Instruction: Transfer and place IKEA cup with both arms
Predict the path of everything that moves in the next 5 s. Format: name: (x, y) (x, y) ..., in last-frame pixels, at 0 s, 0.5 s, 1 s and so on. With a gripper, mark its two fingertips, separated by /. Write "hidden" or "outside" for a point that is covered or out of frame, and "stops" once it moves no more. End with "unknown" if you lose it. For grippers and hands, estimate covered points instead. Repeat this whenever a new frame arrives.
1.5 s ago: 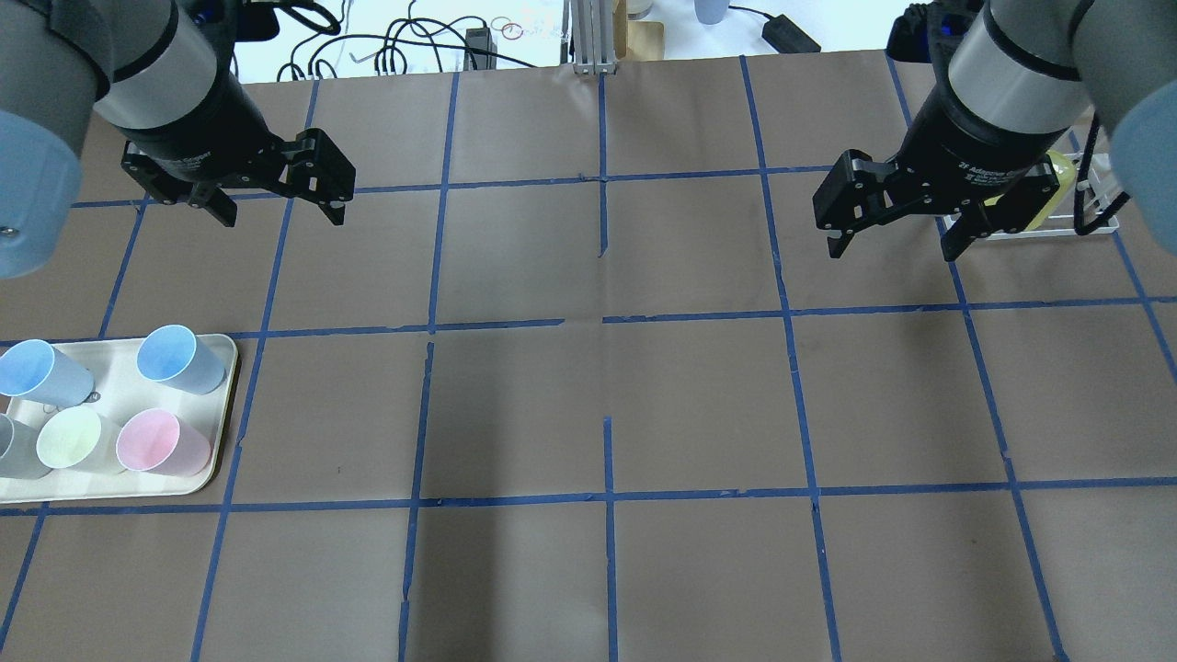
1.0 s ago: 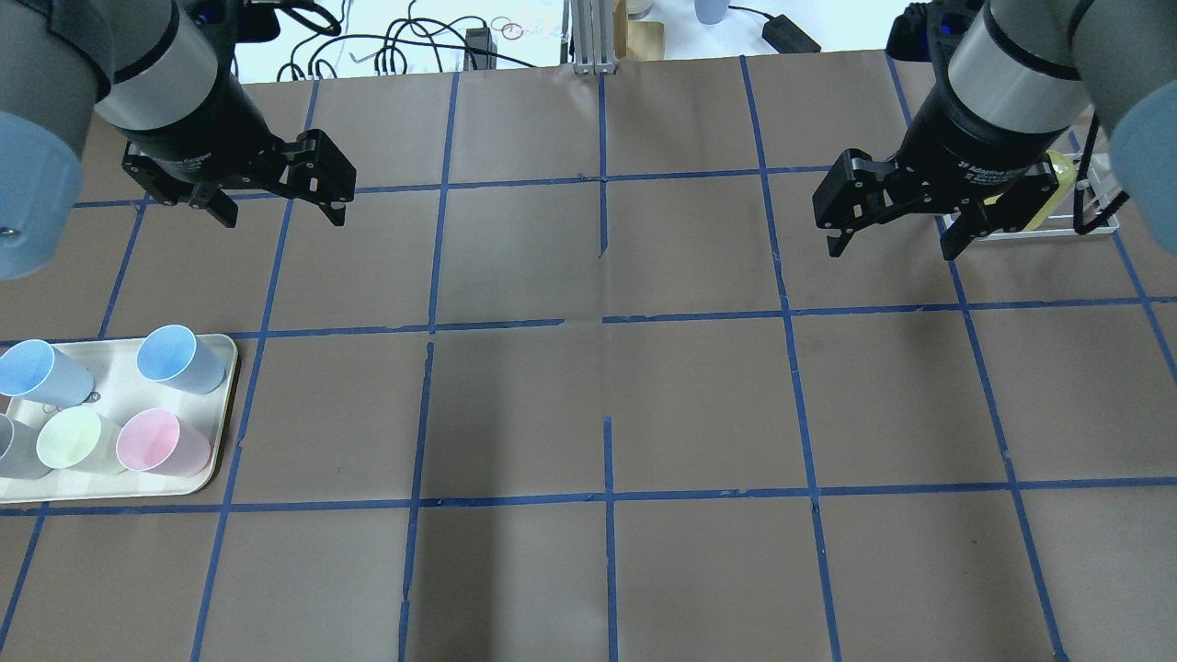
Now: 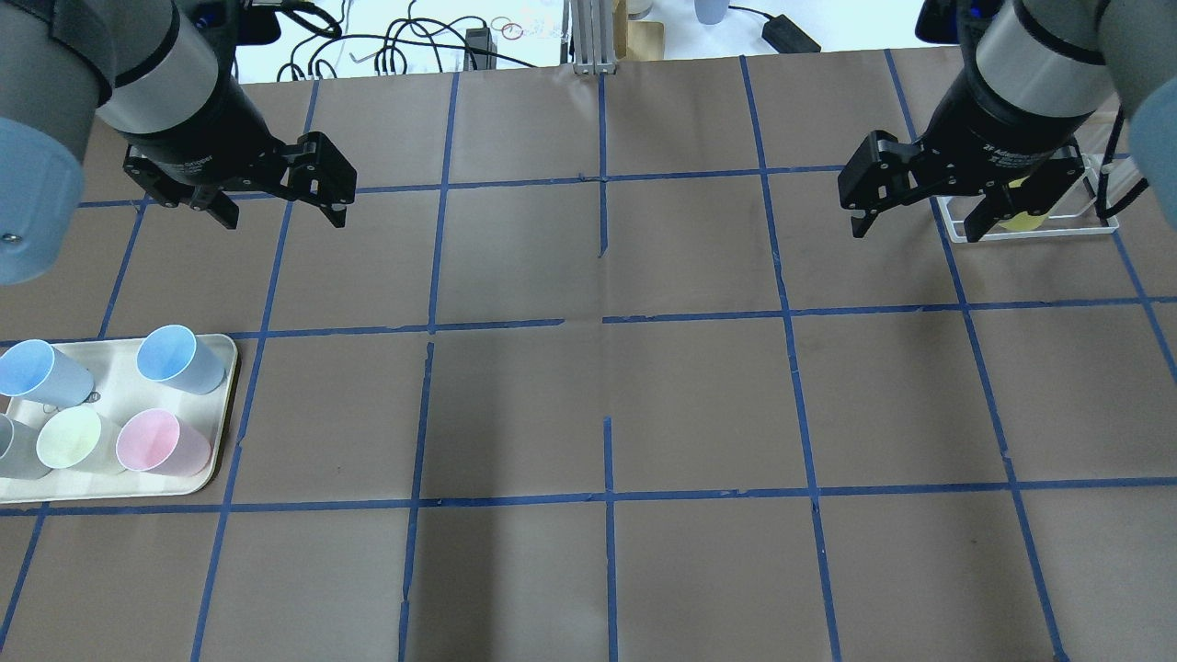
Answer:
robot's right gripper: (861, 228)/(964, 232) (920, 197)/(1016, 198) (986, 178)/(1072, 167) (1021, 172)/(1098, 154) (1029, 176)/(1102, 156) (1019, 183)/(1088, 164) (1014, 186)/(1082, 167) (1006, 184)/(1073, 165) (1003, 182)/(1069, 165) (1004, 183)/(1066, 166) (1012, 183)/(1059, 171)

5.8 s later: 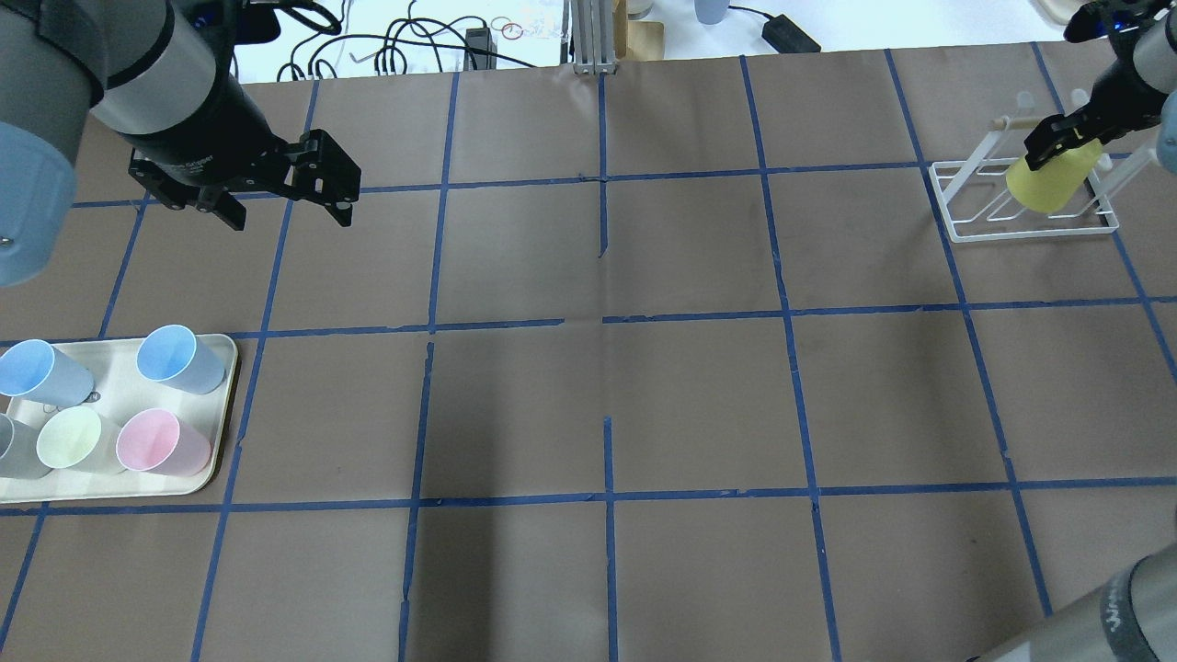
yellow plastic cup: (1052, 177) (1083, 164) (1065, 155) (900, 170) (747, 202) (597, 189) (555, 102) (552, 88) stops
robot's left gripper: (247, 221)/(343, 216) (246, 218)/(343, 214) (233, 219)/(330, 213) (215, 215)/(311, 212) (169, 210)/(263, 205) (159, 225)/(234, 205) (247, 233)/(283, 189) (368, 161)/(370, 84) (440, 142)/(438, 55) (463, 129)/(460, 36) (471, 123)/(469, 32)
robot's right gripper: (1037, 159)/(1088, 144) (1074, 148)/(1131, 130) (1045, 140)/(1099, 117) (879, 154)/(927, 138) (730, 186)/(784, 176) (579, 162)/(633, 178) (549, 44)/(576, 109) (562, 60)/(571, 131) (565, 51)/(568, 126) stops

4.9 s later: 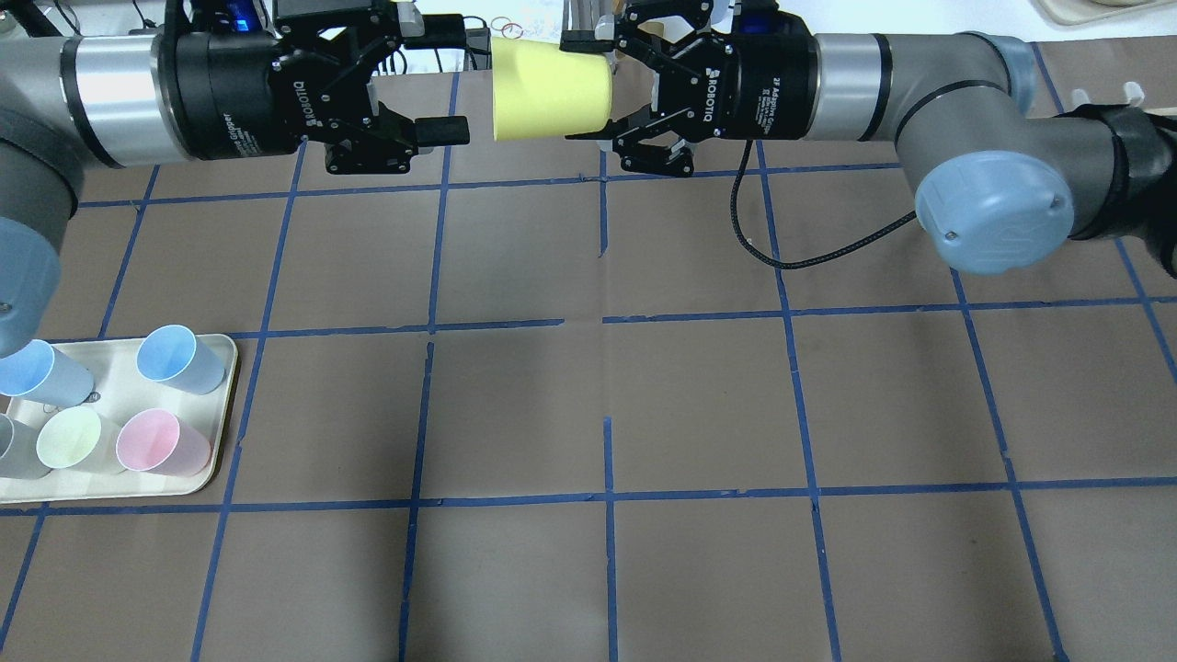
yellow plastic cup: (552, 90) (525, 101) (517, 105) (518, 106) (518, 107) (487, 128) (388, 165) (238, 189) (136, 216) (68, 279) (66, 320)
robot's left gripper: (471, 125)/(468, 33) (476, 106)/(471, 20) (485, 96)/(484, 40) (490, 76)/(490, 70) (489, 74)/(489, 71) (477, 85)/(477, 83) (386, 137)/(387, 136) (248, 165)/(250, 165) (153, 203)/(155, 203) (73, 262)/(74, 262) (92, 333)/(94, 333)
robot's right gripper: (559, 49)/(563, 126) (529, 62)/(536, 140) (525, 63)/(532, 141) (525, 62)/(532, 141) (536, 44)/(544, 153) outside/(624, 112) (706, 70)/(725, 160) (746, 146)/(806, 206) (789, 213)/(879, 237) (842, 254)/(945, 255) (842, 258)/(944, 261)

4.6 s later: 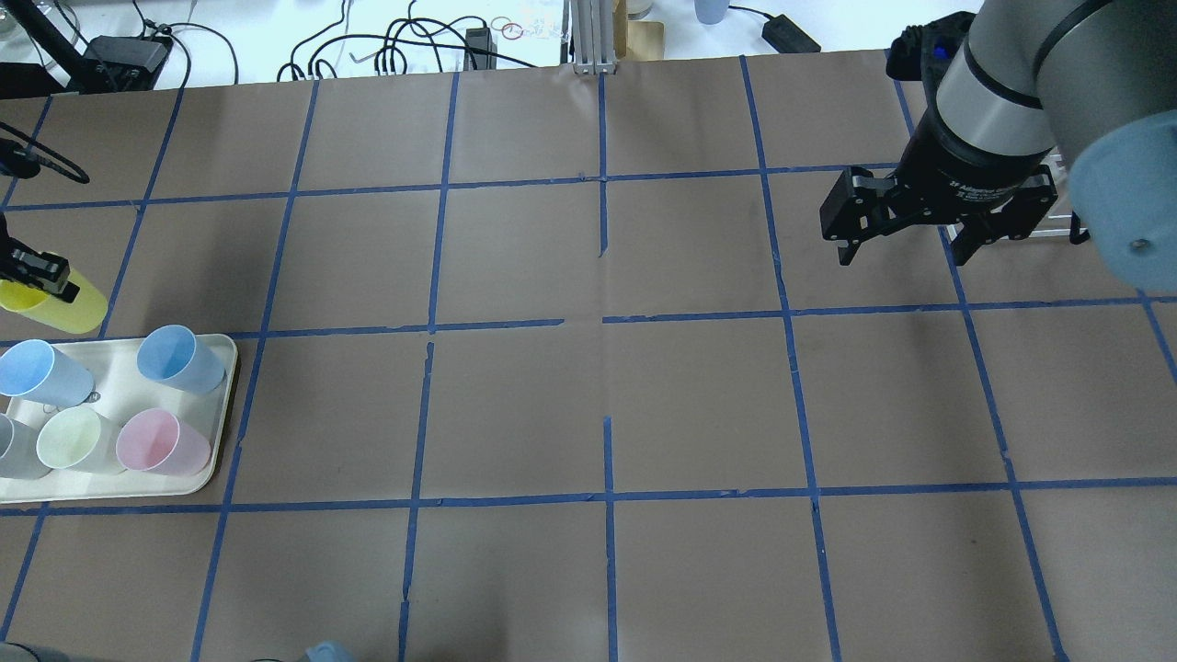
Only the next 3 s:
yellow plastic cup: (50, 300) (73, 329) (96, 358) (109, 373) stops
robot's left gripper: (69, 291)/(70, 292) (99, 342)/(101, 342) (86, 354)/(110, 358) (25, 319)/(90, 321) (61, 269)/(151, 257) (231, 233)/(330, 223) (268, 240)/(367, 232)
robot's right gripper: (847, 256)/(950, 257) (834, 261)/(934, 266) stops

